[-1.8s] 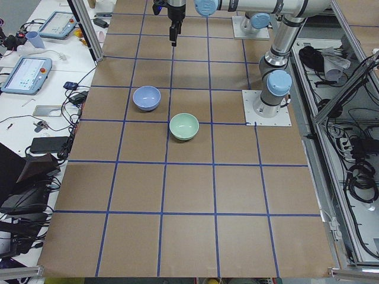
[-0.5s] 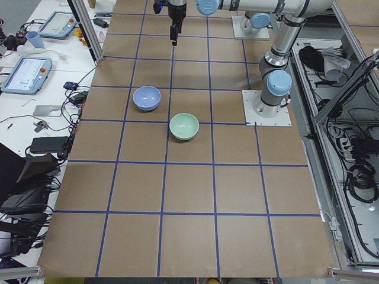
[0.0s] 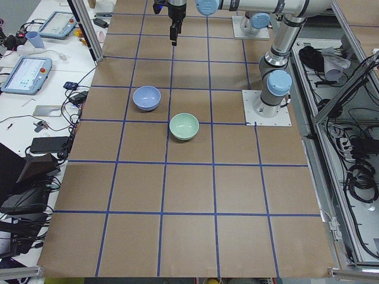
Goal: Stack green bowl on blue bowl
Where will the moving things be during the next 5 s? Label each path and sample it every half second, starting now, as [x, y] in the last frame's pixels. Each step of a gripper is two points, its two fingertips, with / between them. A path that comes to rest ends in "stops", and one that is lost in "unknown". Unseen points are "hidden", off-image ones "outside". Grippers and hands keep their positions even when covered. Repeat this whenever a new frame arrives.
robot gripper: [174, 46]/[174, 38] [175, 59]/[174, 51] [175, 72]/[174, 64] [175, 87]/[174, 79] [176, 110]/[175, 101] [177, 129]/[177, 118] [179, 138]/[178, 127] [181, 147]/[180, 136] [185, 151]/[184, 139] stops

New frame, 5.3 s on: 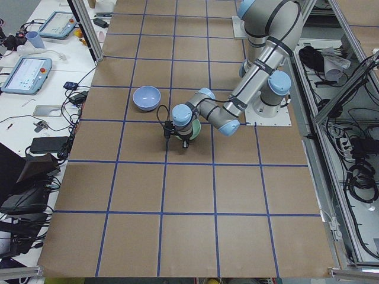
green bowl: [186, 127] [186, 127] [187, 127] [180, 118] [172, 108] [164, 99] [157, 98] [151, 96] [146, 95] stops
robot gripper: [185, 147]/[185, 136] [185, 146]/[185, 137] [184, 145]/[185, 138] [177, 137]/[178, 131] [169, 127]/[169, 121] [161, 118]/[161, 112] [155, 115]/[155, 109] [148, 112]/[149, 106] [143, 110]/[143, 103] [143, 108]/[144, 101] [143, 107]/[144, 98]

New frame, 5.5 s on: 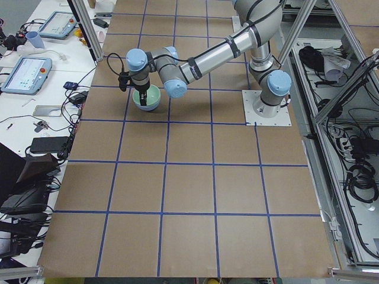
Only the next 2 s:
robot gripper: [143, 105]/[144, 96] [153, 85]/[153, 76] [162, 65]/[163, 57] [170, 50]/[170, 42] [172, 49]/[172, 42]

